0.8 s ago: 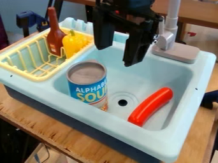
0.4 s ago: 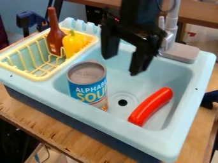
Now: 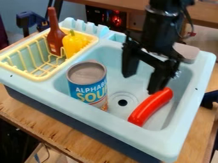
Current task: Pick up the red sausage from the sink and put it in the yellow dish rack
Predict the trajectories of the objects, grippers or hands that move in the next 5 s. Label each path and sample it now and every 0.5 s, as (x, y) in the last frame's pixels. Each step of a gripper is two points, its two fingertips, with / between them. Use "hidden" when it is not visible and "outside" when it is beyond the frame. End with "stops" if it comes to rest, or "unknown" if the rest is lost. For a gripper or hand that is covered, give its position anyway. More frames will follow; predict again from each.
red sausage: (151, 107) (149, 107) (148, 106) (147, 106) (153, 73) (115, 39) (56, 22) (41, 31) (27, 40) (32, 51) (36, 62)
black robot gripper: (129, 75)/(155, 92) (131, 85)/(153, 100) (132, 95)/(151, 107) (134, 106)/(149, 115) (137, 78)/(155, 87) (100, 43)/(121, 51) (41, 26)/(63, 33) (30, 35)/(51, 39) (20, 45)/(39, 46) (23, 56)/(42, 57) (26, 66)/(46, 67)

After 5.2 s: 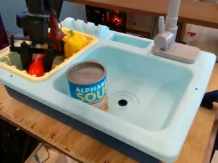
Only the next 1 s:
red sausage: (37, 66) (40, 67) (43, 67)
black robot gripper: (28, 71)/(47, 72) (26, 69)/(50, 70) (27, 51)/(57, 57)

